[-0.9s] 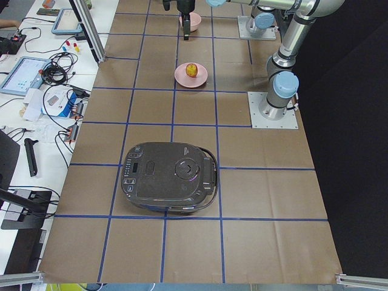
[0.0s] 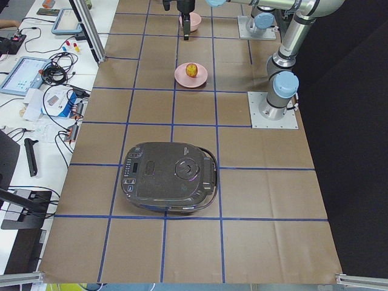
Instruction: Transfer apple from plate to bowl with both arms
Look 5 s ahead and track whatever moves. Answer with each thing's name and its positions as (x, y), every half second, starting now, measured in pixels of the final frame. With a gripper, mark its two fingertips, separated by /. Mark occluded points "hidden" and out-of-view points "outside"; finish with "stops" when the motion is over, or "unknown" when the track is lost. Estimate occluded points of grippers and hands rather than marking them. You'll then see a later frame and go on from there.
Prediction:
red-yellow apple: (192, 70) (192, 70) (192, 70) (192, 70) (192, 70) (192, 70) (191, 66) (190, 60) (189, 53) (185, 45) (180, 36)
pink bowl: (190, 22) (190, 22) (190, 22) (190, 22) (191, 21) (188, 22) (187, 26) (187, 31) (187, 37) stops
right gripper: (186, 40)/(186, 33) (189, 42)/(189, 35) (193, 45)/(193, 37) (195, 53)/(195, 46) (194, 66)/(195, 58) (190, 70)/(194, 64) (188, 67)/(193, 62) (186, 61)/(192, 56) (185, 56)/(191, 50) (183, 47)/(186, 42) (179, 38)/(180, 32)
left gripper: outside outside outside outside outside (187, 15)/(187, 13) (187, 19)/(187, 17) (187, 25)/(187, 22) (187, 31)/(187, 28) outside outside

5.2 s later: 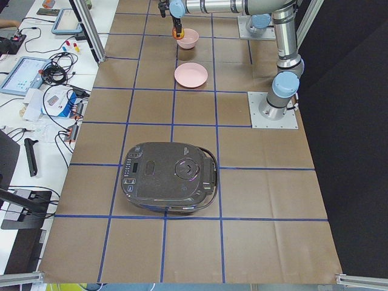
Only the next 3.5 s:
red-yellow apple: (178, 33) (181, 35) (184, 37) (187, 39) stops
right gripper: (178, 35)/(178, 29) (182, 36)/(181, 30) (186, 36)/(185, 31) (190, 36)/(188, 32) (187, 35)/(186, 30) (185, 37)/(184, 30) (185, 40)/(184, 34) (184, 44)/(184, 37)

